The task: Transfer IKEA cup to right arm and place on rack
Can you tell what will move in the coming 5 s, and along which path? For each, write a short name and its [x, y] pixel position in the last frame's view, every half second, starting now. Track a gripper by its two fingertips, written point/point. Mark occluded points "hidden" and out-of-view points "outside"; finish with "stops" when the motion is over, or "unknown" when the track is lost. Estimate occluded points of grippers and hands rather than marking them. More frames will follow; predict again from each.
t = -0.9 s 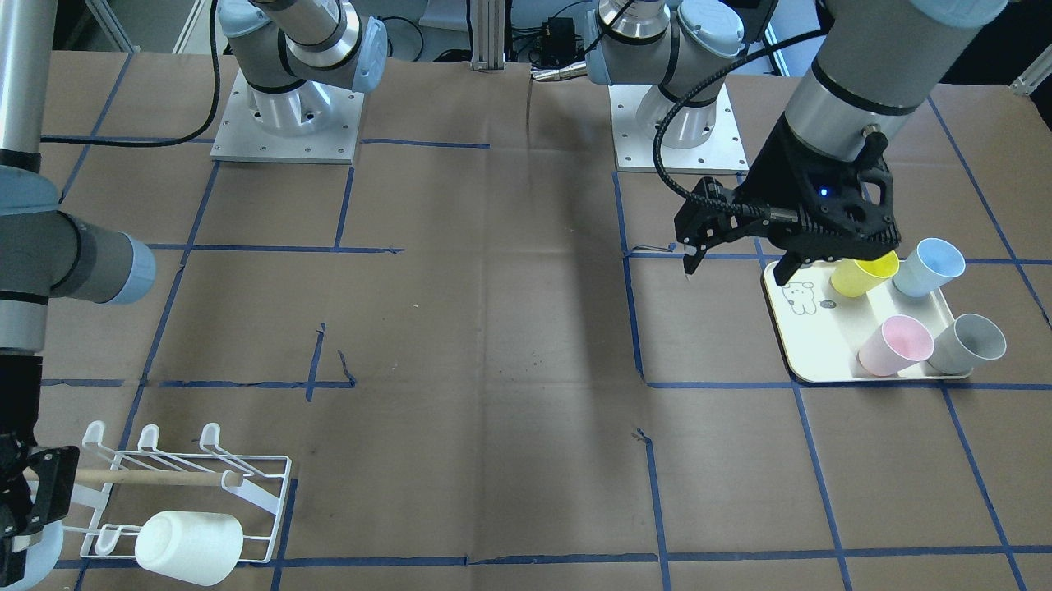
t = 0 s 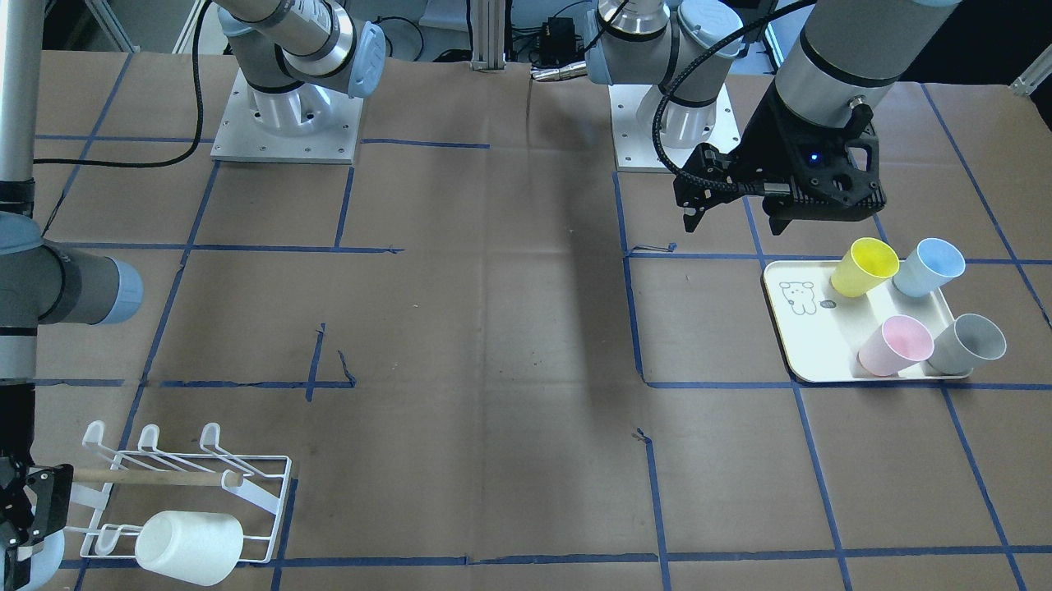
pale blue cup: [28, 563] [38, 553] [53, 545] stops
robot's right gripper: [12, 589]/outside [38, 573]/outside [59, 560]/outside [33, 551]/outside outside [98, 402]/outside [224, 305]/[142, 310] [286, 203]/[207, 206] [290, 158]/[212, 153] [312, 161]/[236, 153] [332, 160]/[256, 159]

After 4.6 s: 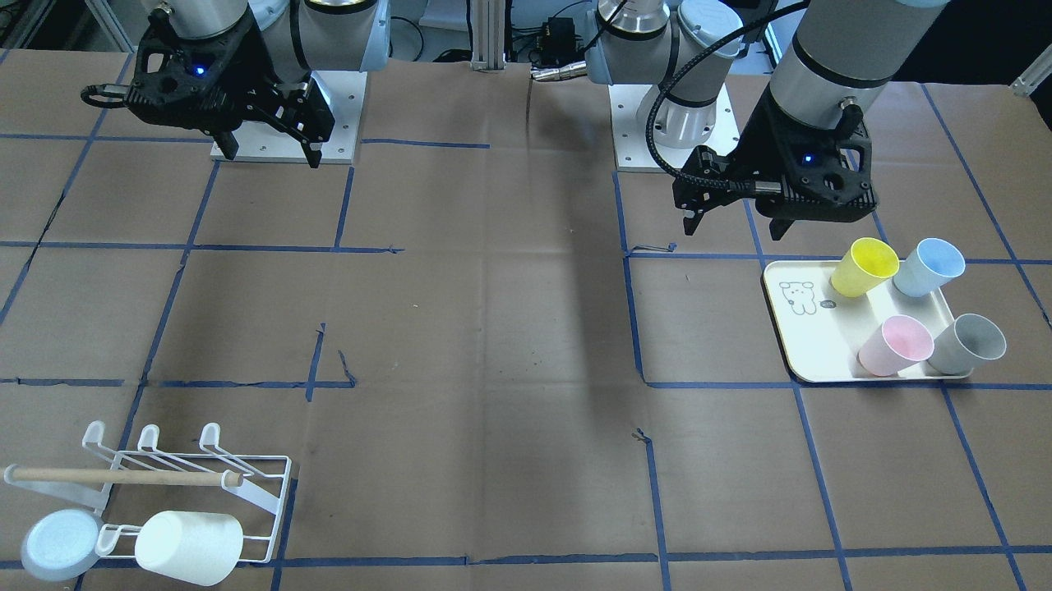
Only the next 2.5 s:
robot's right gripper: [315, 162]/[239, 155] [334, 159]/[259, 160] stops

